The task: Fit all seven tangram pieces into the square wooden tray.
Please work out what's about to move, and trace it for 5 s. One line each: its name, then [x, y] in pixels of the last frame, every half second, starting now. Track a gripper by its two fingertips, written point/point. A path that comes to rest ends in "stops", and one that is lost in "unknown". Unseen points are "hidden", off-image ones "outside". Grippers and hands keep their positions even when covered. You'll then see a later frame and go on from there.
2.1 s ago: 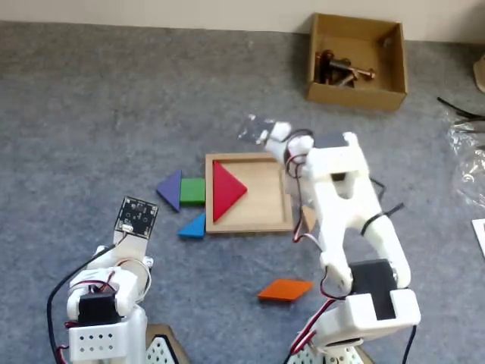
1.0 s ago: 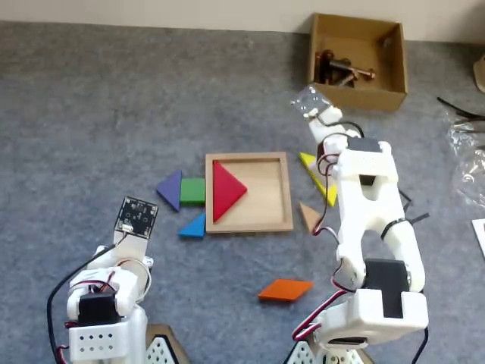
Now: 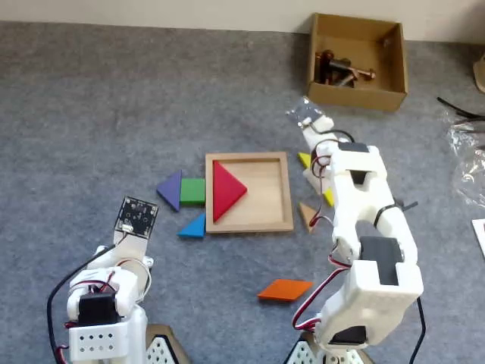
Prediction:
large yellow triangle: [325, 175] [327, 181] [327, 182] [327, 182] [326, 182] [326, 182] [326, 182] [327, 182] [327, 182] [326, 184] [317, 184]
right gripper: [314, 184]/[345, 165] [315, 188]/[345, 168] [318, 190]/[346, 171] [316, 194]/[344, 174] [313, 195]/[343, 175] [312, 192]/[343, 172] [313, 190]/[343, 171] [313, 189]/[343, 170] [314, 188]/[344, 170] [316, 189]/[343, 171] [306, 189]/[334, 172]

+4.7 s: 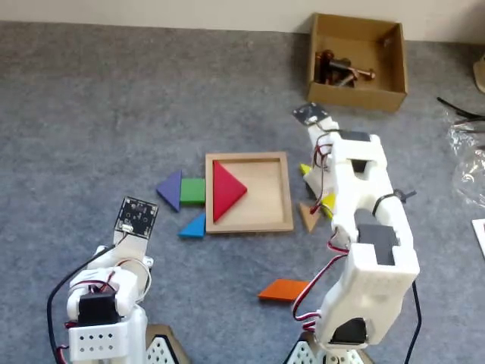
large yellow triangle: [325, 186] [312, 183] [319, 187] [319, 188] [319, 191] [317, 200] [316, 203] [317, 199] [317, 196] [320, 193] [318, 190]
small tan triangle: [309, 216] [309, 216] [309, 216] [309, 216] [308, 217] [301, 220] stops
right gripper: [315, 190]/[342, 173] [300, 188]/[329, 171] [307, 186]/[335, 171] [307, 187]/[336, 172] [307, 190]/[335, 175] [305, 199]/[333, 183] [303, 205]/[329, 189] [304, 203]/[327, 188] [304, 202]/[326, 188] [305, 199]/[327, 186] [304, 197]/[324, 184]

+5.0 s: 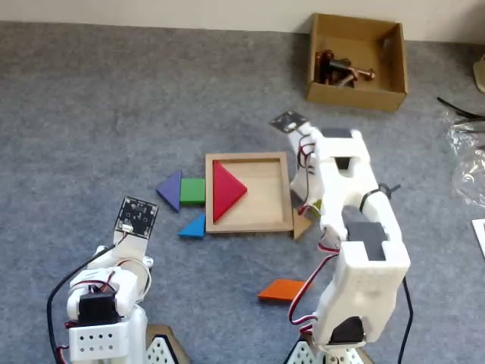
large yellow triangle: [318, 190] [317, 181] [285, 177] [262, 170] [252, 171] [246, 170] [246, 170] [247, 172] stops
right gripper: [304, 197]/[324, 184] [305, 186]/[324, 173] [272, 186]/[291, 171] [251, 180]/[268, 163] [239, 182]/[258, 164] [233, 183]/[252, 164] [232, 183]/[253, 162] [233, 175]/[257, 154] [237, 162]/[261, 142] [251, 160]/[275, 140] [240, 148]/[262, 130]

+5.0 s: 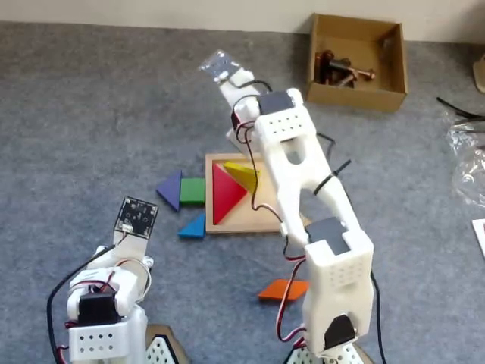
right gripper: [240, 148]/[262, 130] [235, 170]/[252, 156] [238, 174]/[252, 162] [243, 173]/[255, 163] [247, 174]/[258, 166] [260, 174]/[269, 167] [277, 172]/[285, 166] [277, 177]/[285, 171] [258, 182]/[266, 175] [254, 179]/[262, 173] [264, 165]/[272, 159]

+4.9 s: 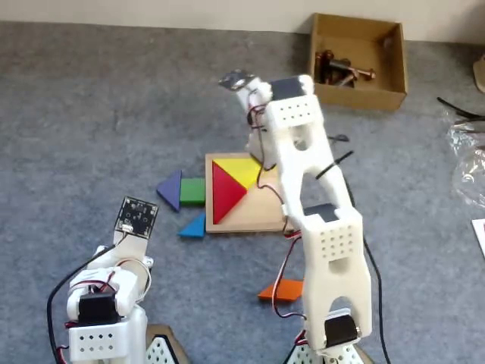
right gripper: [262, 162]/[271, 156] [271, 176]/[279, 170] [279, 189]/[287, 183] [276, 202]/[285, 196] [251, 212]/[260, 205] [252, 218]/[261, 211] [261, 229]/[270, 221] [276, 264]/[281, 251] [291, 299]/[293, 281] [289, 304]/[289, 278] [283, 306]/[284, 279]

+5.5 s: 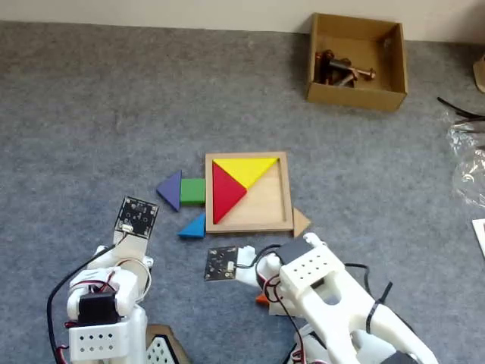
orange parallelogram: [283, 293] [282, 293] [280, 288] [277, 274] [277, 259] [276, 240] hidden [262, 187] [262, 189] [264, 195] [265, 200]
right gripper: [283, 312]/[284, 284] [283, 308]/[283, 284] [282, 301]/[282, 278] [280, 288]/[279, 266] [281, 273]/[279, 250] [276, 246]/[277, 224] [266, 214]/[274, 192] [265, 200]/[273, 179] [265, 200]/[276, 177] [270, 203]/[284, 173] [274, 205]/[292, 169]

